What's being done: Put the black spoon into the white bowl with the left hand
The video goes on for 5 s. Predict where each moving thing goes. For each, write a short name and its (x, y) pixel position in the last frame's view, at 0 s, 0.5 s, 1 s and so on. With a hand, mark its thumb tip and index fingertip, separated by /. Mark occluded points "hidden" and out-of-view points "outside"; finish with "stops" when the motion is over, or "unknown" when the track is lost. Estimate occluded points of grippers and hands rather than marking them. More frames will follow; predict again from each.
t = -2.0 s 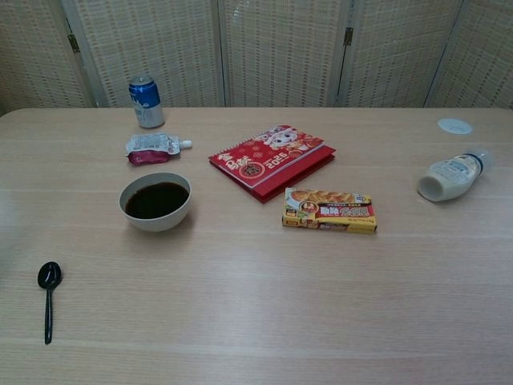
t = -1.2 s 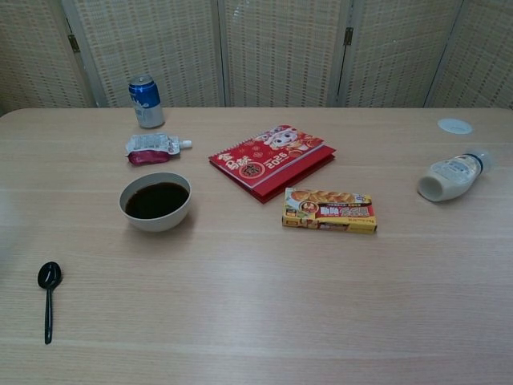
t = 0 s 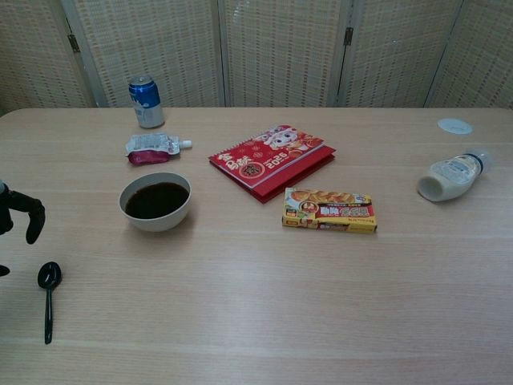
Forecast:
black plastic spoon: (49, 298) (49, 298) (49, 298) (49, 298) (48, 300) (40, 310) stops
left five-fingered robot hand: (8, 271)/(30, 241) (22, 307)/(48, 283) (15, 299)/(61, 262) (6, 301)/(58, 261) (1, 303)/(54, 261) (0, 316)/(28, 276) (11, 301)/(41, 274) (38, 328)/(59, 309) (33, 337)/(56, 318) (32, 336)/(54, 322) (36, 334)/(57, 322)

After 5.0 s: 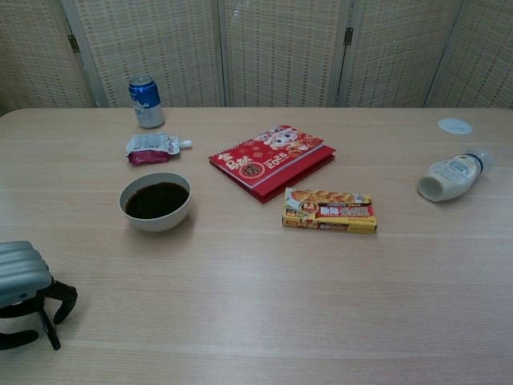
black plastic spoon: (40, 310) (38, 311) (30, 314) (31, 293) (47, 230) (92, 174) (151, 171) (159, 181) (155, 197) (165, 195) (152, 194)
left five-fingered robot hand: (36, 334)/(57, 322) (39, 335)/(52, 325) (44, 330)/(50, 323) (47, 307)/(50, 299) (64, 233)/(61, 225) (107, 165)/(102, 159) (168, 161)/(163, 156) (173, 172)/(169, 167) (169, 190)/(163, 184) (180, 190)/(176, 184) (168, 187)/(163, 181)

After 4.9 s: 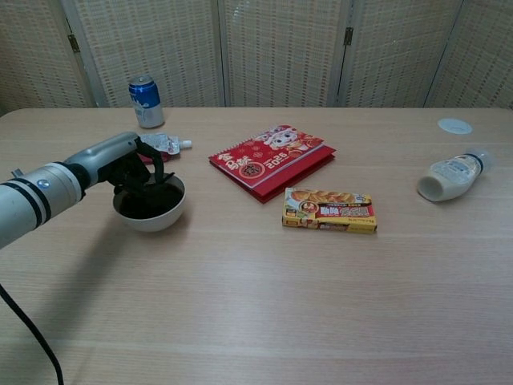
black plastic spoon: (149, 194) (165, 194) (163, 193) (166, 198) (163, 191) (154, 194) (170, 193) (155, 193) (164, 199) (162, 191) (150, 194)
left five-fingered robot hand: (164, 187)/(159, 180) (180, 189)/(176, 183) (179, 188)/(174, 182) (182, 194)/(177, 188) (180, 187)/(174, 181) (170, 189)/(165, 183) (186, 189)/(181, 183) (170, 187)/(165, 181) (180, 195)/(175, 188) (178, 187)/(173, 181) (165, 190)/(159, 184)

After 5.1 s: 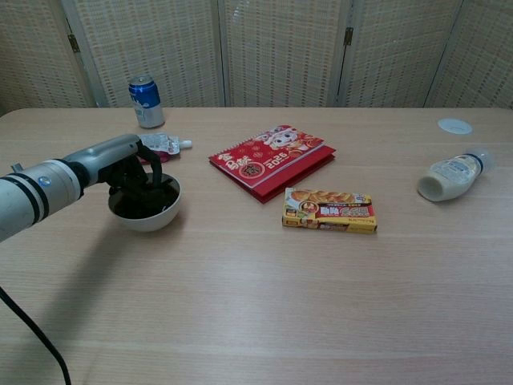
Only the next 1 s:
black plastic spoon: (147, 196) (161, 202) (163, 202)
left five-fingered robot hand: (162, 192)/(156, 185) (139, 175)/(144, 112) (30, 162)/(42, 105)

